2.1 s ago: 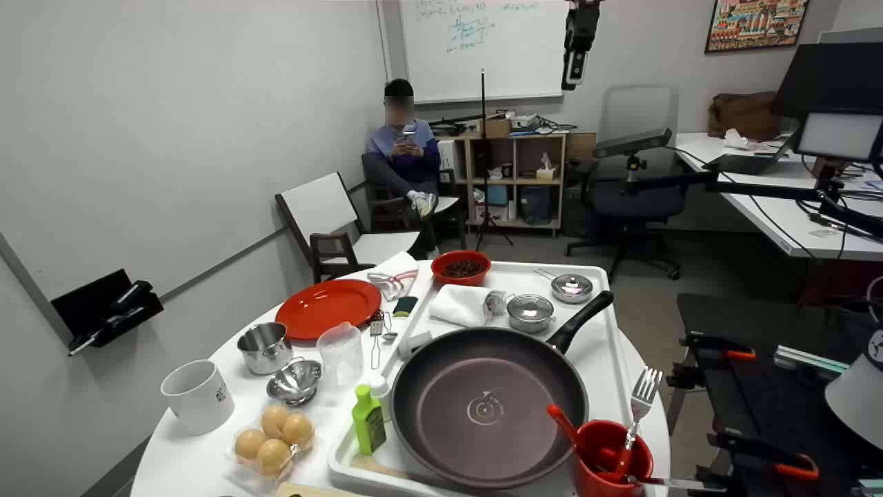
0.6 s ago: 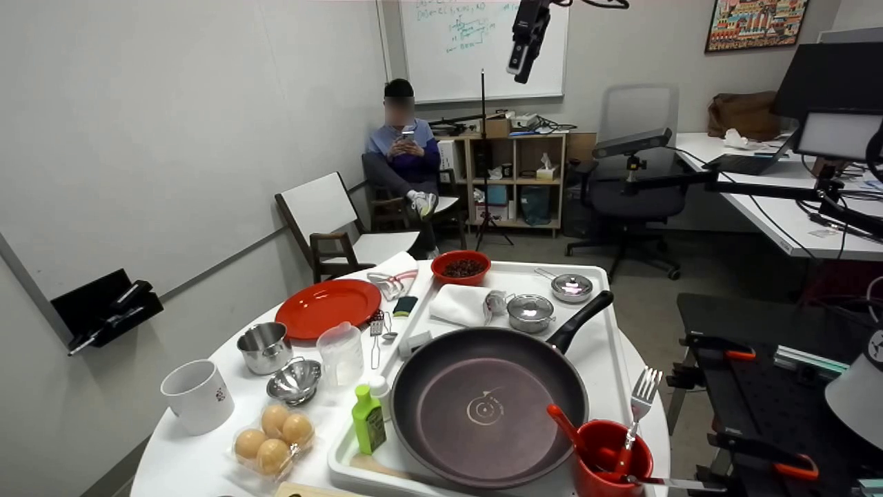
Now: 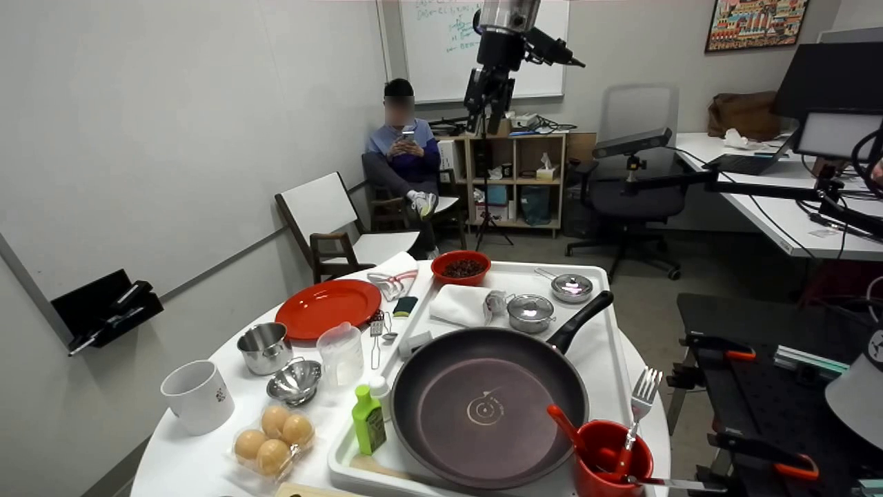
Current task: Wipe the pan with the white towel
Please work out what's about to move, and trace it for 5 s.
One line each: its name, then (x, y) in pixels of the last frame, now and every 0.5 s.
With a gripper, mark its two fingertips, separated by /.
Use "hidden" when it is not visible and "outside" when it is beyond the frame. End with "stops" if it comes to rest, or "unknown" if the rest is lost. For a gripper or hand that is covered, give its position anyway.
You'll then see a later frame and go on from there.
gripper: (492, 134)/(473, 137) (489, 170)/(466, 176) (493, 193)/(470, 204) (493, 194)/(469, 205) (490, 206)/(468, 219) (484, 240)/(465, 256) (485, 264)/(467, 282) (483, 273)/(464, 290) (488, 283)/(468, 301) (483, 294)/(470, 305) (476, 298)/(472, 301)

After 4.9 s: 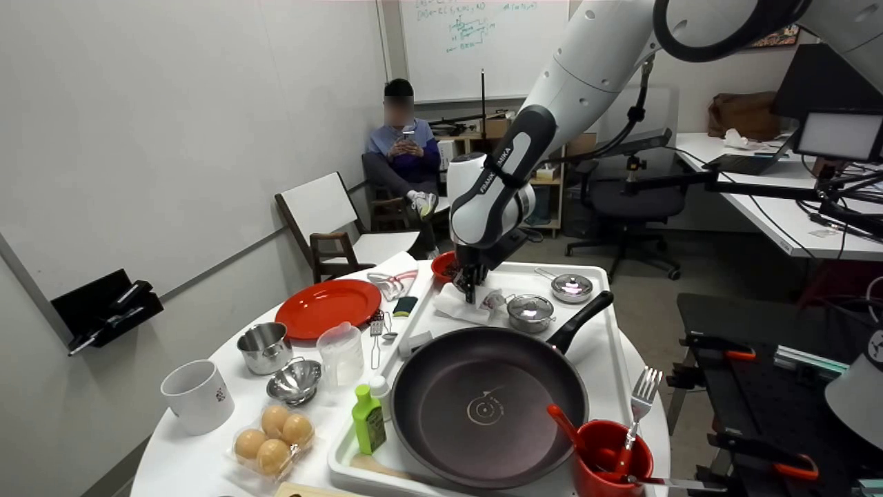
white towel: (466, 304) (465, 303) (451, 286) (462, 283) (487, 318) (499, 345) (499, 349) (494, 367) (494, 387) (499, 413) (505, 440)
gripper: (476, 297)/(472, 301) (474, 297)/(470, 300) (461, 278)/(457, 281) (469, 272)/(466, 275) (491, 305)/(491, 310) (502, 332)/(502, 338) (503, 336)/(503, 342) (498, 339)/(498, 345) (498, 376)/(498, 383) (505, 417)/(508, 425) (508, 443)/(512, 452)

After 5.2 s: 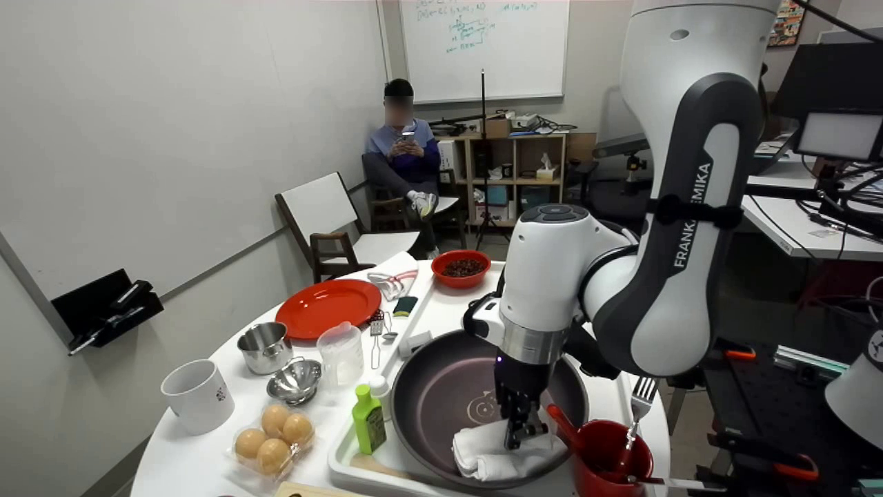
white towel: (508, 450) (478, 429) (465, 416) (456, 394) (465, 376) (488, 373) (516, 384) (538, 420) (539, 442) (526, 451) (501, 454)
gripper: (504, 437)/(508, 445) (476, 408)/(479, 416) (465, 401)/(467, 409) (456, 379)/(456, 386) (466, 364)/(467, 370) (482, 355)/(483, 362) (516, 372)/(519, 379) (539, 401)/(543, 409) (543, 423)/(548, 431) (531, 438)/(536, 447) (497, 437)/(502, 446)

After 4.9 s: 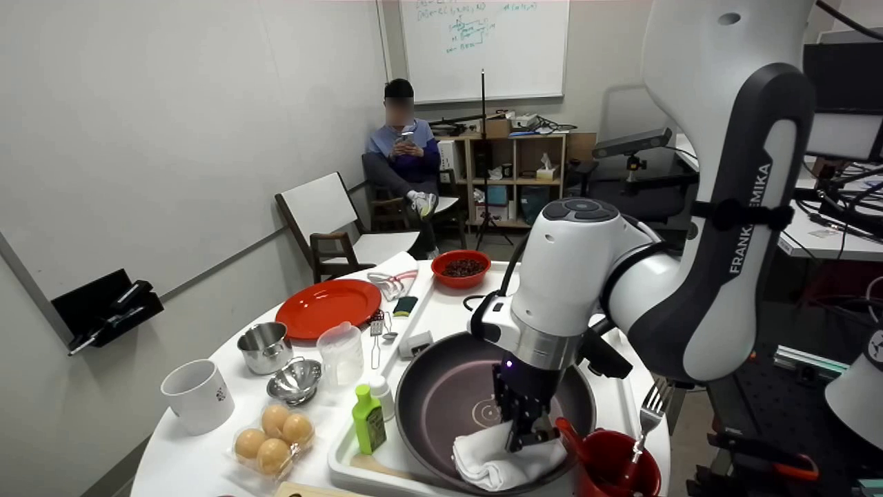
white towel: (508, 456) (483, 448) (459, 434) (445, 412) (444, 387) (455, 368) (470, 365) (494, 368) (519, 401) (527, 429) (517, 420)
gripper: (504, 438)/(509, 448) (480, 430)/(484, 439) (456, 417)/(459, 426) (444, 396)/(446, 404) (445, 370)/(446, 378) (454, 354)/(455, 361) (470, 353)/(470, 359) (495, 355)/(496, 362) (519, 386)/(521, 393) (524, 413)/(528, 421) (516, 409)/(520, 417)

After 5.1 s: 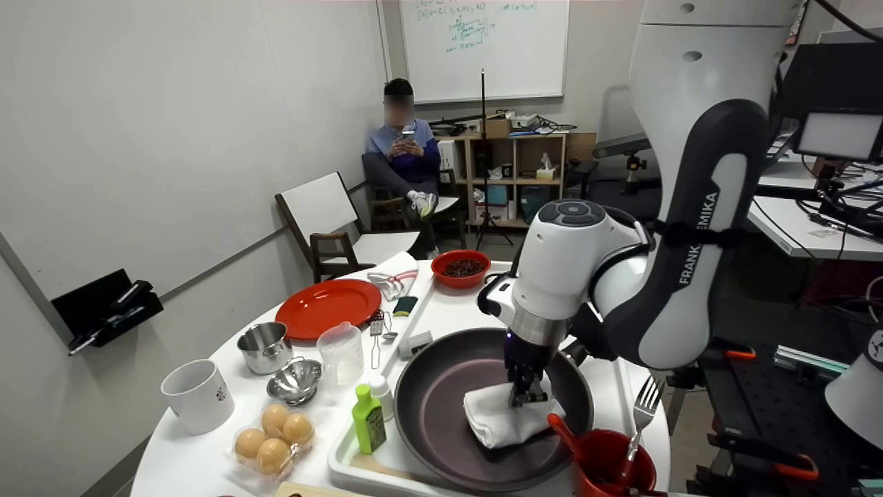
white towel: (513, 413) (495, 378) (477, 374) (457, 396) (454, 419) (464, 438) (498, 448) (526, 441) (532, 408) (525, 385) (500, 358)
gripper: (510, 397)/(513, 405) (494, 365)/(495, 372) (479, 364)/(479, 371) (457, 384)/(458, 392) (451, 403)/(451, 412) (455, 431)/(457, 440) (492, 451)/(496, 461) (529, 428)/(534, 437) (532, 390)/(535, 398) (524, 371)/(527, 379) (505, 354)/(506, 361)

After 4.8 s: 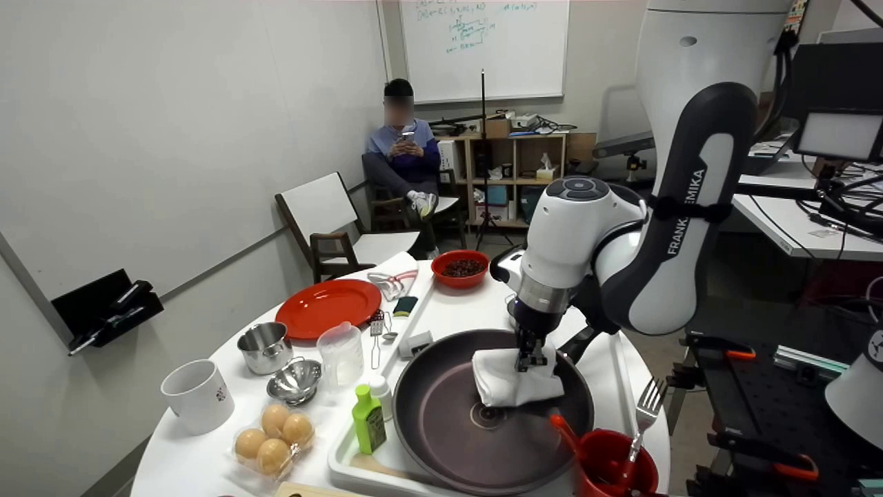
white towel: (516, 376) (477, 332) (458, 282) (458, 259) (473, 268) (491, 283) (495, 288) (492, 287) (477, 289) (457, 293) (453, 297)
gripper: (516, 362)/(518, 369) (480, 323)/(479, 330) (462, 272)/(461, 277) (462, 243)/(459, 247) (477, 264)/(474, 268) (494, 273)/(492, 277) (509, 284)/(507, 288) (504, 279)/(502, 284) (477, 288)/(475, 293) (459, 287)/(456, 292) (459, 287)/(456, 292)

